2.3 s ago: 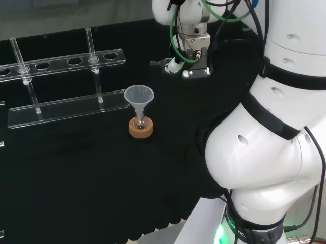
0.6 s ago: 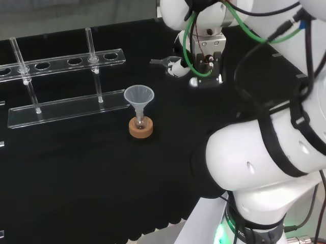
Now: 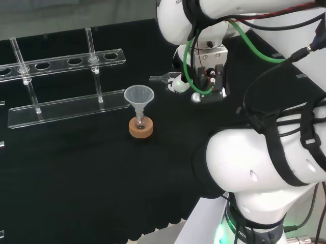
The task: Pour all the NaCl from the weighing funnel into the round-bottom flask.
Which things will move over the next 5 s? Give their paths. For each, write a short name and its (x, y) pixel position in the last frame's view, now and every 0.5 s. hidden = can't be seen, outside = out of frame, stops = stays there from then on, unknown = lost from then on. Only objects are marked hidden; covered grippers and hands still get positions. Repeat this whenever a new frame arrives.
clear glass weighing funnel: (167, 78) (164, 79) (161, 82) (160, 82) (158, 83) (158, 83) stops
white NaCl powder: (171, 80) (168, 81) (165, 83) (164, 83) (162, 83) (162, 83) (161, 83) (160, 84) (159, 84) stops
robot's hand: (175, 89) (172, 90) (169, 92) (166, 92) (167, 90) stops

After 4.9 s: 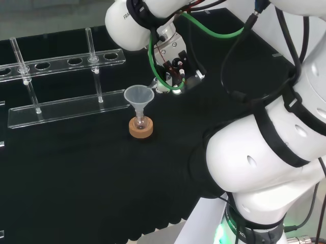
white NaCl powder: (157, 84) (154, 87) (149, 94) (142, 112) (141, 124) stops

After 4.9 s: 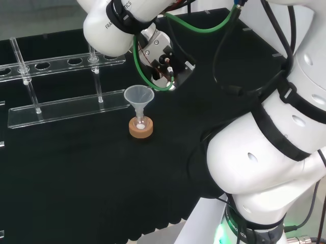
clear glass weighing funnel: (153, 82) (153, 82) (152, 82) (151, 82) (150, 83) (149, 84) (150, 82) (152, 78) (154, 75) (155, 73) (156, 72)

